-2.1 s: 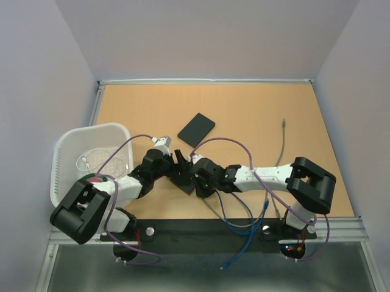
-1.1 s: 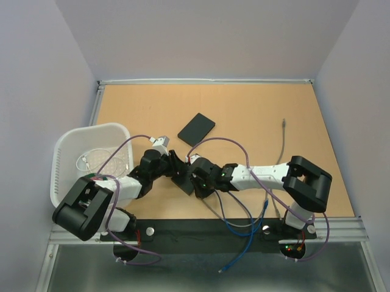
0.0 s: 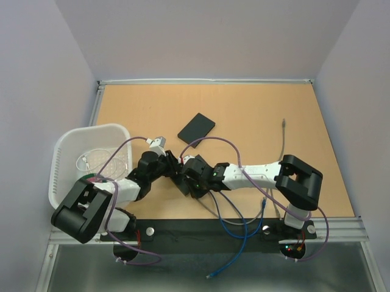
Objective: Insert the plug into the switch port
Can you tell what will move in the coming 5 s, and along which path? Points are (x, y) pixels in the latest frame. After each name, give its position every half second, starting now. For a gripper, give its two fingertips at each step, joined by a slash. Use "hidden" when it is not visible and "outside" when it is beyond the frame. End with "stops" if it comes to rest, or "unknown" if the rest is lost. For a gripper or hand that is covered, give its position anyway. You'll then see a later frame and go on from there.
large black network switch: (189, 175) (189, 175) (192, 173) (194, 170) (195, 164) (194, 157) (195, 154) (195, 153) (195, 153) (190, 156) (182, 162)
grey ethernet cable: (235, 223) (235, 223) (236, 223) (236, 220) (234, 216) (227, 210) (226, 209) (226, 208) (226, 208) (225, 209) (224, 211)
blue ethernet cable: (245, 223) (245, 223) (247, 219) (249, 215) (244, 212) (234, 208) (233, 208) (233, 207) (233, 207) (231, 208) (227, 210)
blue ethernet cable: (225, 229) (225, 229) (227, 227) (227, 224) (224, 221) (216, 219) (215, 218) (214, 218) (214, 218) (213, 218) (211, 220)
robot's left gripper: (182, 165)/(185, 164) (182, 165)/(185, 164) (184, 164)/(187, 163) (184, 162)/(187, 161) (185, 158)/(187, 157) (191, 163)/(193, 162) (191, 164)/(195, 163) (193, 173)/(197, 172) (187, 174)/(193, 173) (176, 161)/(185, 159) (174, 167)/(182, 165)
robot's right gripper: (192, 193)/(194, 192) (193, 193)/(194, 192) (196, 189)/(198, 188) (196, 186)/(198, 185) (193, 177)/(195, 176) (191, 168)/(193, 167) (192, 168)/(201, 165) (185, 172)/(199, 165) (217, 137)/(232, 137) (209, 146)/(223, 148) (200, 146)/(211, 147)

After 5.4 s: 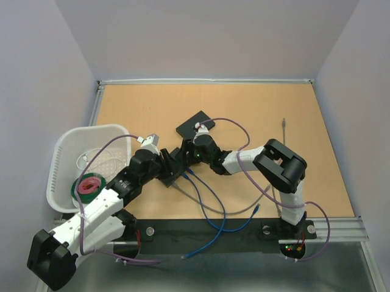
large black network switch: (174, 167) (167, 172) (164, 174) stops
grey ethernet cable: (275, 169) (275, 169) (275, 169) (275, 169) (274, 169) (269, 169) (249, 172) (241, 189) (232, 194) stops
grey ethernet cable: (222, 213) (220, 214) (219, 214) (219, 214) (219, 214) (219, 215) (220, 217) (223, 221) stops
robot's left gripper: (174, 167)/(182, 165) (171, 162)/(179, 160) (174, 170)/(182, 168) (177, 182)/(184, 181) (179, 171)/(185, 172) (179, 173)/(185, 174) (175, 164)/(182, 165) (175, 145)/(182, 145) (179, 147)/(186, 147) (185, 147)/(191, 147) (187, 146)/(189, 145)
robot's right gripper: (175, 157)/(186, 155) (170, 156)/(181, 152) (246, 129)/(260, 135) (276, 132)/(286, 139) (285, 124)/(293, 129) (284, 126)/(284, 127) (231, 120)/(231, 120) (202, 148)/(202, 148) (193, 157)/(193, 157) stops

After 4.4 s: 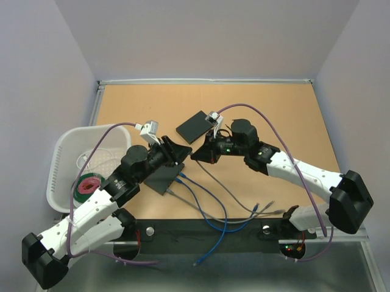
grey ethernet cable: (232, 195) (232, 195) (229, 196) (227, 197) (225, 198) (227, 198) (226, 200) (222, 203) stops
robot's left gripper: (184, 148)/(191, 147) (186, 146)/(189, 145) (189, 147)/(192, 146) (190, 147)/(194, 146) (188, 146)/(192, 145) (190, 146)/(192, 146) (196, 144)/(197, 146) (195, 148)/(196, 151) stops
robot's right gripper: (191, 157)/(191, 157) (191, 158)/(191, 158) (190, 157)/(190, 157) (188, 157)/(188, 157) (191, 156)/(191, 156) (187, 161)/(199, 152) (208, 154)/(212, 147) (202, 165)/(201, 160) (198, 161)/(197, 158) stops

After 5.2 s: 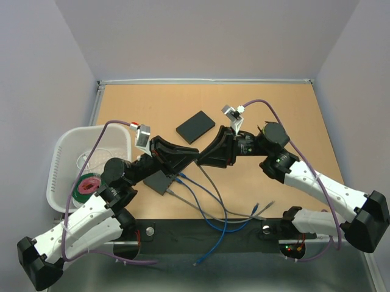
small black network switch: (196, 127) (196, 127) (196, 127) (196, 127) (196, 127) (196, 127) (196, 127) (196, 127) (197, 129) (207, 139) (219, 147)
grey ethernet cable: (222, 204) (222, 204) (223, 204) (223, 204) (227, 203) (237, 199) (246, 192) (249, 189) (250, 190) (250, 192) (250, 201)
robot's left gripper: (198, 150)/(199, 152) (199, 150)/(200, 152) (198, 148)/(199, 150) (198, 147)/(199, 150) (188, 141)/(197, 152) (174, 135)/(191, 139) (169, 125)/(188, 124) (182, 108)/(197, 106) (191, 117)/(203, 116) (200, 132)/(210, 131) (212, 140)/(222, 140)
robot's right gripper: (197, 160)/(196, 157) (197, 160)/(196, 157) (197, 162)/(196, 159) (196, 160)/(196, 160) (199, 160)/(199, 160) (215, 150)/(216, 150) (231, 149)/(232, 149) (238, 151)/(239, 151) (239, 157)/(241, 157) (238, 158)/(239, 158) (237, 171)/(238, 171)

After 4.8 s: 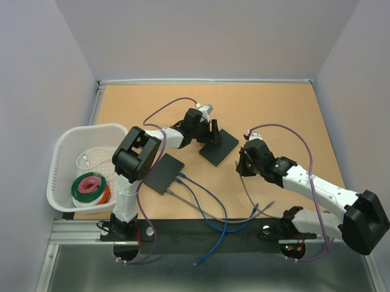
robot's left gripper: (212, 139)/(222, 139) (204, 139)/(217, 141) (198, 129)/(213, 132) (206, 139)/(217, 143) (210, 143)/(219, 147) (211, 142)/(219, 146) (204, 137)/(215, 140) (204, 140)/(214, 144) (207, 140)/(216, 144) stops
robot's right gripper: (238, 168)/(239, 168) (236, 175)/(237, 175) (235, 170)/(236, 170) (231, 167)/(231, 166) (228, 167)/(229, 167) (227, 166)/(228, 165) (226, 164)/(227, 164) stops

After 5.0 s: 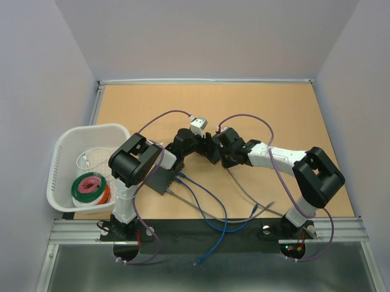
small black network switch: (216, 145) (217, 145) (217, 145) (216, 142) (215, 138) (213, 135) (215, 136) (217, 138) stops
grey ethernet cable: (248, 195) (250, 193) (250, 193) (250, 191) (250, 189) (250, 186) (252, 187) (254, 187) stops
robot's left gripper: (208, 140)/(217, 145) (210, 140)/(219, 145) (211, 140)/(219, 145) (209, 139)/(218, 143) (205, 134)/(213, 138) (205, 131)/(213, 135) (203, 130)/(212, 133) (204, 132)/(216, 136) (205, 138)/(217, 143) (194, 137)/(207, 141) (166, 108)/(185, 113)
robot's right gripper: (223, 164)/(224, 164) (225, 164)/(225, 163) (224, 163)/(225, 163) (223, 160)/(224, 160) (220, 153)/(220, 153) (217, 150)/(218, 149) (217, 148)/(217, 148) (205, 133)/(213, 129) (213, 130)/(224, 125) (226, 132)/(239, 127) (230, 142)/(243, 138)

